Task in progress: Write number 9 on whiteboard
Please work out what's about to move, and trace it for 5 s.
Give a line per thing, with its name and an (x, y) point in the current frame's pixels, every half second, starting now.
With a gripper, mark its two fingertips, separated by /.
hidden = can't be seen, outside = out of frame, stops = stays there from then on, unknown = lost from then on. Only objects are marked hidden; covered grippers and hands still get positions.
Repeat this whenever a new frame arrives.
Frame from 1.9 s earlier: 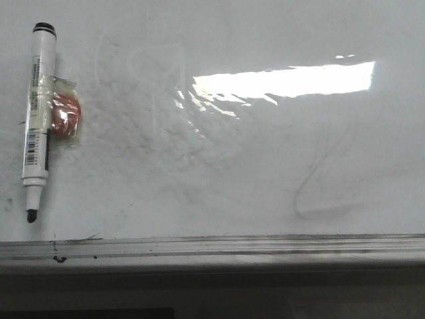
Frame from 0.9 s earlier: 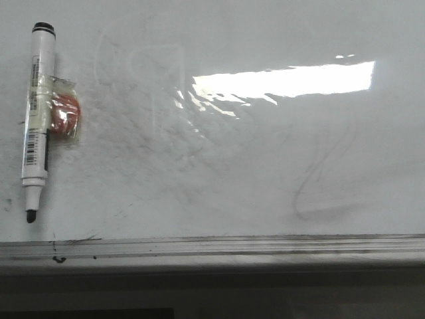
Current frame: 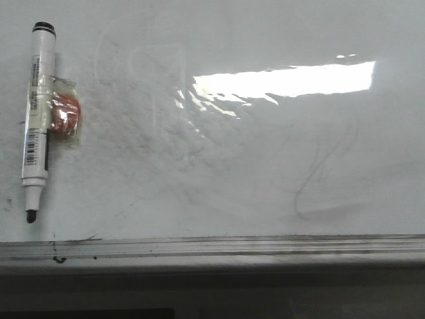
white marker with taped red magnet: (41, 118) (41, 118) (41, 118) (41, 118) (43, 118) (49, 117) (63, 122) (118, 91) (121, 90) (149, 69) (187, 27)
left gripper: outside outside outside outside outside (66, 138)/(50, 135) (73, 155)/(56, 148) (115, 148)/(92, 115) (116, 148)/(94, 114) (65, 82)/(48, 61) (12, 31)/(5, 18)
right gripper: outside outside outside outside outside outside outside (228, 23)/(275, 30) (81, 45)/(161, 49) (133, 27)/(187, 33) (190, 6)/(220, 10)

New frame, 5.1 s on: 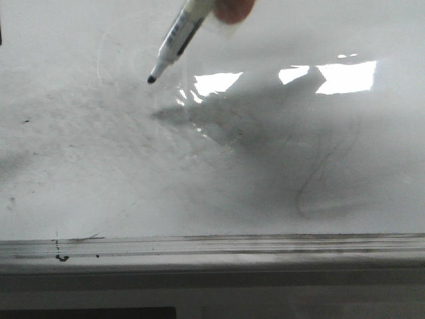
white marker with taped red magnet: (203, 2) (226, 0) (218, 0) (199, 28) (149, 67) (149, 67) (129, 74) (71, 108) (52, 104) stops
left gripper: (1, 32)/(0, 17) (1, 35)/(0, 19) (1, 35)/(0, 19) (33, 65)/(22, 41) (145, 113)/(120, 81) (152, 110)/(128, 84) (133, 110)/(112, 97) (80, 132)/(63, 126) (63, 126)/(47, 123) (56, 115)/(37, 123) outside
right gripper: (206, 0)/(234, 0) outside outside (198, 0)/(227, 5) (163, 0)/(201, 7) (163, 0)/(202, 8) (141, 0)/(197, 8) (150, 3)/(201, 19) (152, 6)/(202, 21) (173, 1)/(208, 10) outside

